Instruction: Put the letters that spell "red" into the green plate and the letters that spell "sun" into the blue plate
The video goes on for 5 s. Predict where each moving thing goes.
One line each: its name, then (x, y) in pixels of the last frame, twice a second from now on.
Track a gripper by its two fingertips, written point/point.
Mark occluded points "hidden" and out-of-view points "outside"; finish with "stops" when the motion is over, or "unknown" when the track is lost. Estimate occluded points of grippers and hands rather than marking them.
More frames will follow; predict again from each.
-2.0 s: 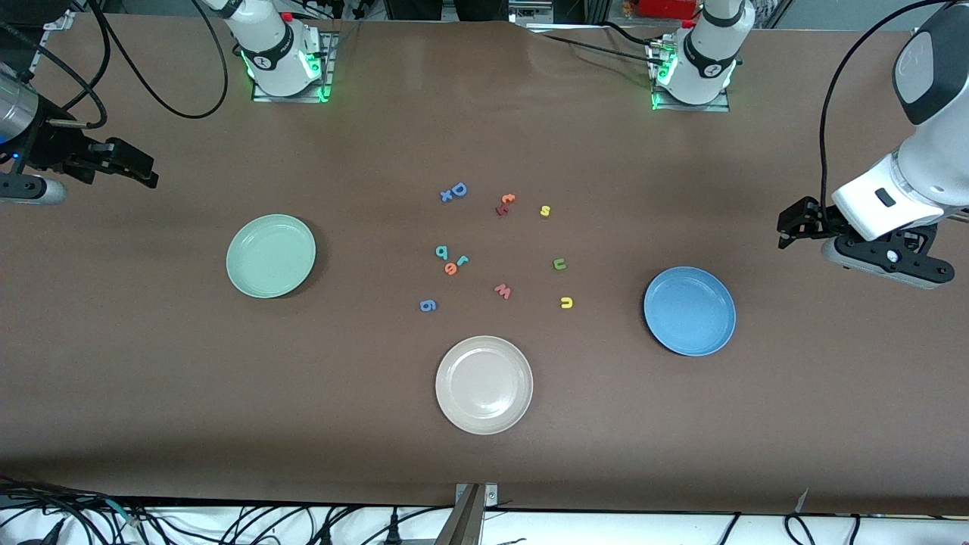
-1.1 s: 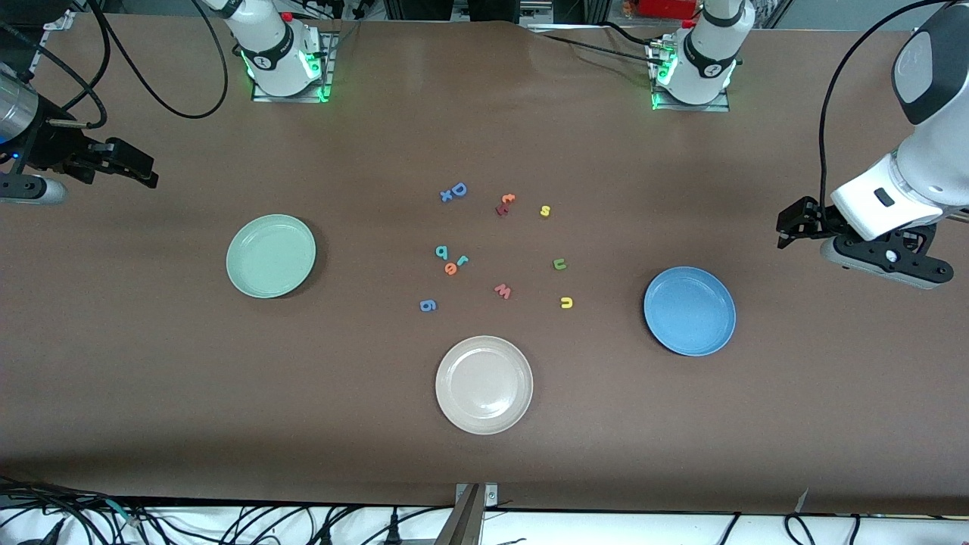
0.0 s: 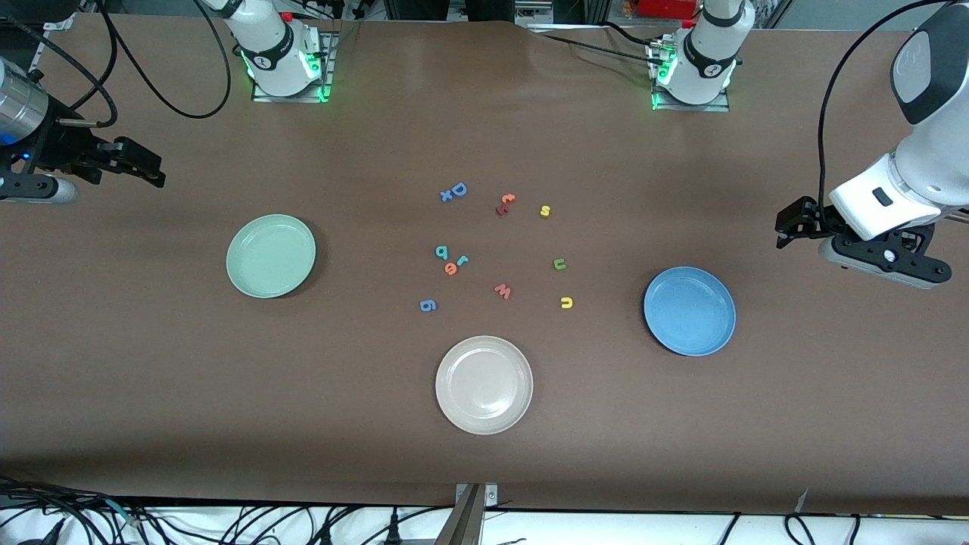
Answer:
robot's left gripper: (781, 243)/(841, 261) (781, 243)/(841, 261) (772, 242)/(832, 260) (709, 244)/(765, 254) (626, 269)/(675, 271) (587, 294)/(630, 293) (559, 305)/(599, 300) (545, 305)/(579, 300) (554, 309)/(588, 305) (553, 305)/(586, 302) (556, 305)/(578, 303)
robot's right gripper: (103, 180)/(161, 183) (119, 176)/(176, 179) (157, 196)/(210, 198) (281, 246)/(328, 254) (357, 258)/(394, 278) (410, 254)/(432, 286) (433, 259)/(443, 293) (447, 256)/(456, 287) (449, 258)/(457, 285) stops

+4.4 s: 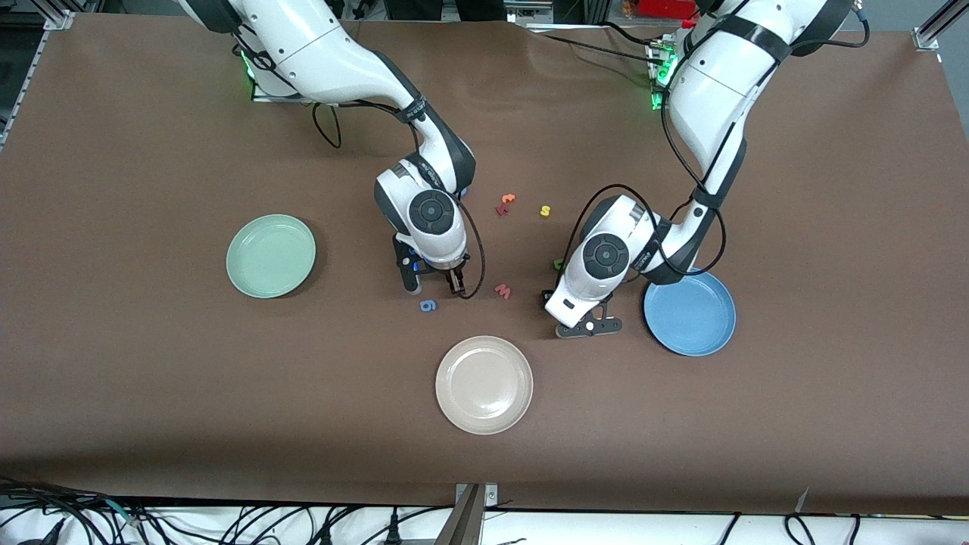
robot's left gripper: (553, 305)/(586, 302) (556, 305)/(579, 302) (562, 304)/(573, 303) (592, 315)/(603, 314) (633, 321)/(646, 322) (677, 328)/(689, 330) (668, 325)/(699, 331) (623, 308)/(664, 311) (587, 296)/(628, 293) (588, 296)/(629, 293) (581, 288)/(623, 286)
robot's right gripper: (449, 261)/(457, 289) (451, 264)/(459, 291) (458, 255)/(466, 279) (460, 259)/(465, 274) (459, 261)/(461, 267) (413, 264)/(417, 271) (331, 253)/(338, 258) (263, 244)/(271, 247) (262, 241)/(270, 243) (252, 239)/(281, 247) (297, 254)/(339, 258)

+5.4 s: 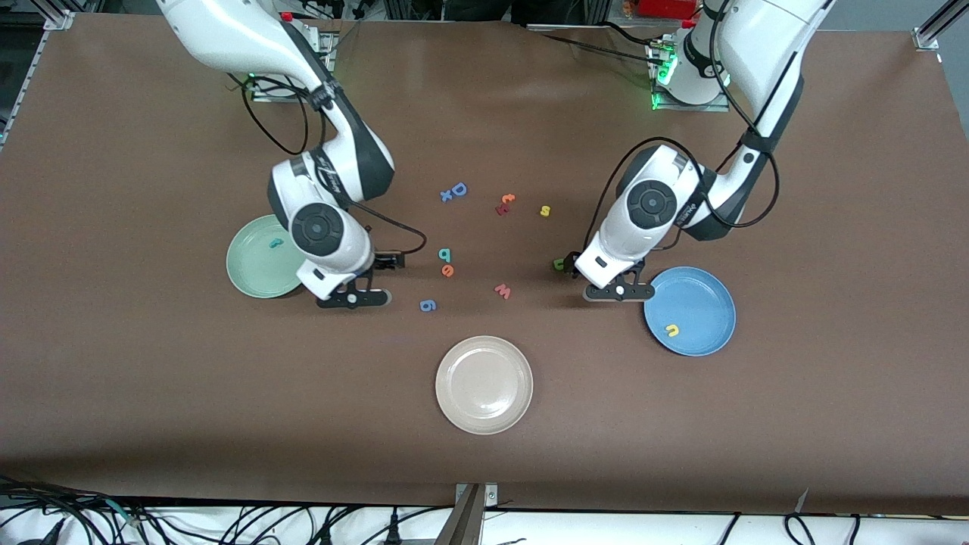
green letter u: (559, 263) hidden hidden hidden hidden hidden hidden hidden (657, 306) hidden hidden
robot's left gripper: (576, 274)/(616, 274) (558, 268)/(596, 264) (549, 268)/(584, 260) (547, 266)/(580, 259) (549, 266)/(567, 262) (552, 266)/(564, 264) (604, 288)/(617, 288) (673, 306)/(681, 308) (676, 305)/(696, 309) (623, 287)/(664, 289) (568, 251)/(609, 252)
robot's right gripper: (348, 269)/(390, 267) (420, 287)/(456, 284) (439, 277)/(464, 275) (436, 273)/(459, 271) (441, 272)/(453, 271) (409, 283)/(421, 282) (316, 267)/(329, 266) (265, 243)/(278, 242) (274, 249)/(287, 248) (268, 247)/(307, 247) (339, 250)/(379, 255)

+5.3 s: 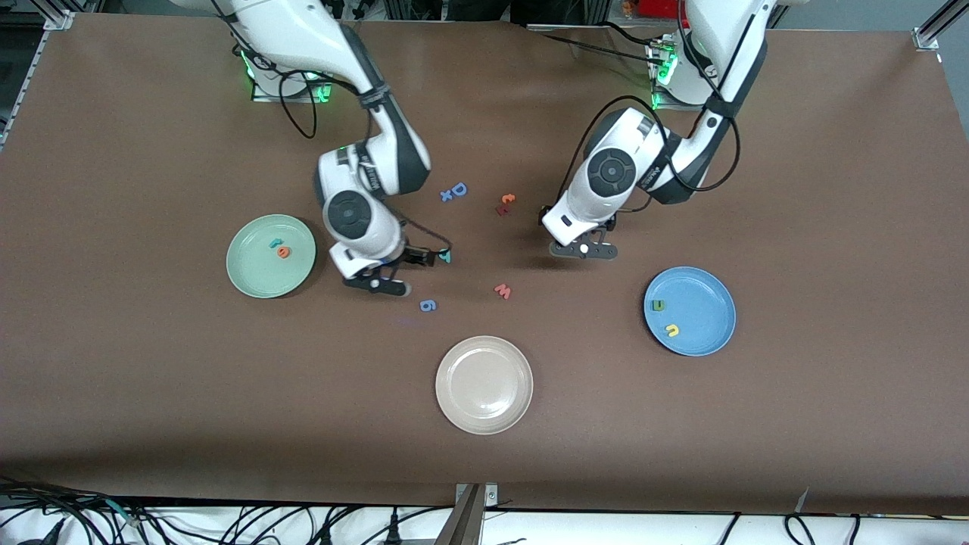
teal letter d: (444, 254) hidden (444, 255) (445, 257) (444, 258) (412, 269) hidden hidden hidden hidden (260, 257)
robot's left gripper: (552, 224)/(591, 228) (547, 214)/(585, 222) (531, 205)/(567, 214) (530, 207)/(565, 215) (527, 209)/(560, 216) (527, 208)/(560, 215) (528, 206)/(560, 214) (535, 208)/(549, 211) (563, 232)/(567, 233) (583, 248)/(584, 248) (646, 279)/(648, 279)
robot's right gripper: (388, 256)/(425, 263) (423, 252)/(454, 259) (431, 249)/(457, 254) (440, 250)/(453, 253) (441, 250)/(451, 252) (416, 266)/(426, 267) (318, 265)/(329, 265) (248, 237)/(258, 236) (246, 252)/(261, 251) (233, 262)/(274, 257) (191, 254)/(240, 248)

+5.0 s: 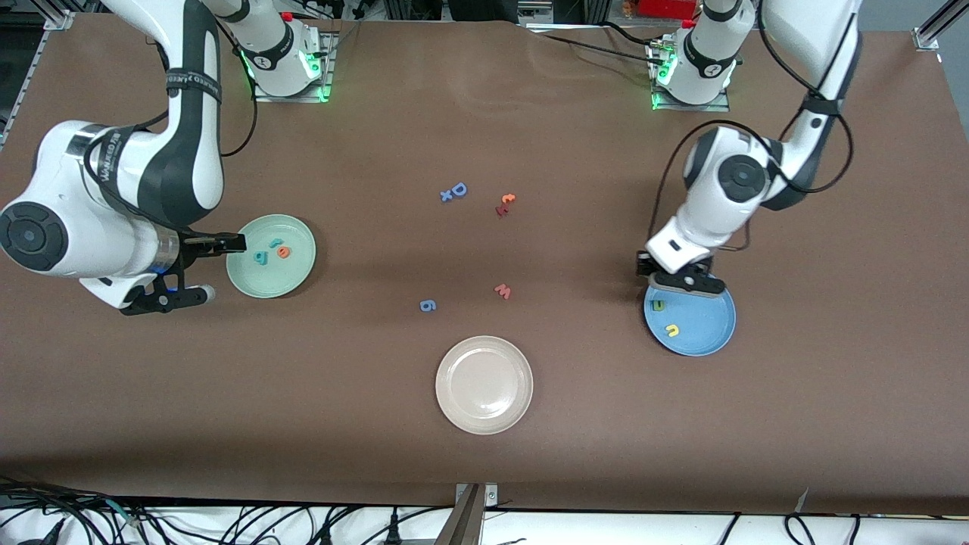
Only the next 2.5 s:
robot's left gripper: (651, 280)/(654, 281) (677, 284)/(690, 287) (673, 291)/(716, 300) (739, 266)/(798, 276) (778, 261)/(840, 276) (772, 259)/(832, 275)
robot's right gripper: (190, 254)/(239, 247) (170, 242)/(223, 235) (90, 214)/(148, 209) (81, 202)/(141, 199) (67, 186)/(128, 185) (57, 185)/(117, 185)

